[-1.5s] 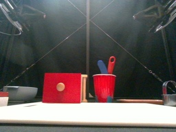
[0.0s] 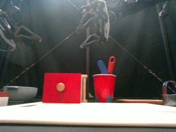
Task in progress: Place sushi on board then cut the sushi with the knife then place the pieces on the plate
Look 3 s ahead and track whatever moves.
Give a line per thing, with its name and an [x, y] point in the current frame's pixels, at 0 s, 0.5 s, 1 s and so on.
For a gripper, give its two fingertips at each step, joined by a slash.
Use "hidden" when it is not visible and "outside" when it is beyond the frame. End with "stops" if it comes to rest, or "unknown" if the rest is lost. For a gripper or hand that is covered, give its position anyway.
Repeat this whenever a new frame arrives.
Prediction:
dark green toy sushi roll: hidden hidden hidden hidden hidden [68, 70] [87, 44]
left gripper: [41, 41]/[22, 49] [40, 42]/[21, 50] [40, 44]/[21, 52] [39, 46]/[20, 53] [38, 48]/[18, 55] [37, 50]/[18, 56] [40, 49]/[20, 55]
right gripper: [77, 32]/[81, 47] [69, 58]/[78, 64] [60, 69]/[71, 73] [60, 77]/[70, 80] [62, 80]/[70, 82] [64, 61]/[72, 63] [88, 34]/[95, 38]

